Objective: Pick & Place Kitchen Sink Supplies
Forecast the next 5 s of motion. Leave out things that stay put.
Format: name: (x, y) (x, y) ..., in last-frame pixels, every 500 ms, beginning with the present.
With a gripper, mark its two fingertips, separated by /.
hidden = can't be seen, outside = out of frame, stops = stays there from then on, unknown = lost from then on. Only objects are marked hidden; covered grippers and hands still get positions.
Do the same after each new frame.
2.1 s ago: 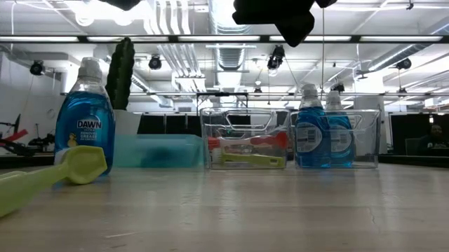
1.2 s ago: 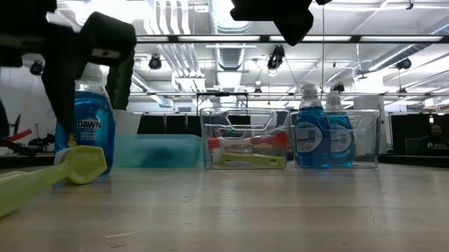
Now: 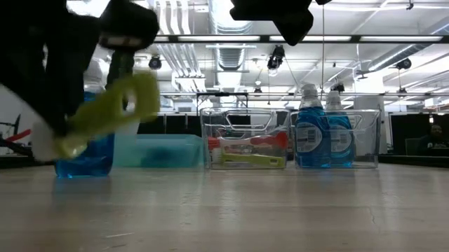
green dish brush: (97, 118) (147, 30) (202, 60) (225, 66) (237, 80) (237, 102) (238, 114) (242, 116) (245, 125) (246, 143) (246, 143)
robot's left gripper: (77, 127)/(73, 128) (140, 32)/(138, 33) (189, 61)/(188, 61) (217, 64)/(216, 65) (230, 78)/(230, 79) (230, 98)/(229, 99) (230, 112)/(229, 113) (232, 115)/(231, 117) (235, 115)/(233, 117) (230, 112)/(225, 118) (214, 74)/(209, 76)
robot's right gripper: (233, 6)/(233, 15) outside outside outside (296, 24)/(297, 25) stops

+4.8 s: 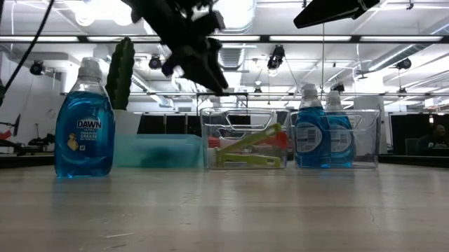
blue dish brush: hidden hidden hidden hidden hidden hidden hidden hidden (18, 77) (95, 123) (172, 170)
robot's left gripper: (224, 85)/(219, 90) (188, 48)/(181, 44) outside outside outside outside outside outside outside (131, 3)/outside (159, 5)/outside
robot's right gripper: (295, 25)/(296, 26) (295, 25)/(296, 26) (293, 28)/(294, 28) (287, 15)/(288, 16) (286, 13)/(286, 12) outside outside stops

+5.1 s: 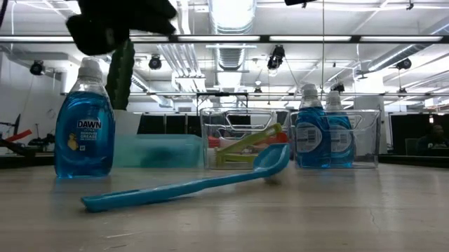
blue dish brush: (193, 182) (193, 182) (193, 182) (200, 168) (208, 152) (218, 124) (234, 71) (236, 124) (245, 145) stops
robot's left gripper: (173, 28)/(176, 16) (228, 121)/(243, 111) (229, 165)/(245, 168) (219, 189)/(232, 193) (226, 180)/(230, 181) (240, 121)/(244, 120) (239, 69)/(242, 67) (234, 93)/(237, 91) (236, 96)/(236, 96) (222, 59)/(222, 59) outside
robot's right gripper: (286, 3)/(286, 2) outside (292, 1)/(292, 0) (292, 0)/outside (292, 0)/outside (292, 0)/outside (292, 0)/outside (292, 0)/outside (295, 6)/(294, 5) stops

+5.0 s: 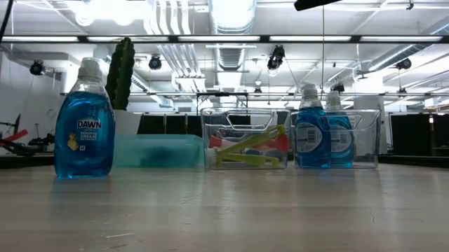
blue Dawn dish soap bottle: (86, 122) (86, 122) (86, 122) (86, 122) (86, 122) (88, 122) (92, 122) (95, 122) (96, 122) (96, 122) (102, 115)
robot's left gripper: outside (141, 23)/outside (13, 117)/outside (9, 160)/outside (37, 159)/(33, 164) (61, 155)/(56, 157) (72, 144)/(68, 146) (86, 141)/(84, 143) (94, 145)/(95, 149) (102, 143)/(104, 146) (104, 140)/(106, 142)
robot's right gripper: (296, 9)/(296, 8) (293, 2)/(293, 2) (293, 2)/(293, 3) outside/(292, 0) outside/(292, 0) outside/(292, 1) (290, 0)/(291, 1) stops

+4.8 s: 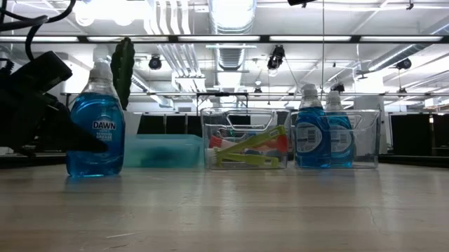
blue Dawn dish soap bottle: (97, 122) (108, 107) (124, 87) (161, 48) (192, 22) (212, 9) (218, 6) (224, 3) (224, 3) (224, 3) (228, 7)
robot's left gripper: (102, 143)/(105, 145) (110, 130)/(113, 131) (129, 112)/(133, 110) (170, 69)/(175, 62) (199, 48)/(205, 37) (221, 21)/(227, 8) (228, 20)/(235, 8) (228, 24)/(234, 12) stops
robot's right gripper: (289, 3)/(289, 3) outside outside outside outside outside outside outside outside outside outside

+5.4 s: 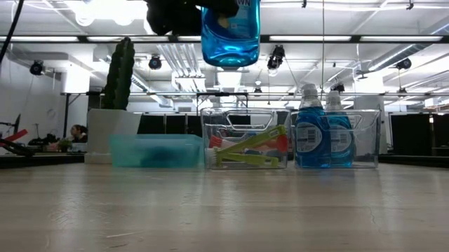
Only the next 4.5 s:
blue Dawn dish soap bottle: (231, 11) (230, 19) (262, 26) (293, 32) (325, 43) (341, 61) (345, 84) (347, 107) (352, 127) (354, 131)
robot's left gripper: (222, 32)/(236, 12) (207, 42)/(218, 26) (192, 58)/(201, 45) stops
robot's right gripper: outside outside outside (269, 4)/(271, 10) (298, 15)/(300, 21) (322, 30)/(326, 35) (325, 60)/(330, 62) (326, 80)/(331, 82) (331, 103)/(337, 105) (329, 102)/(336, 103)

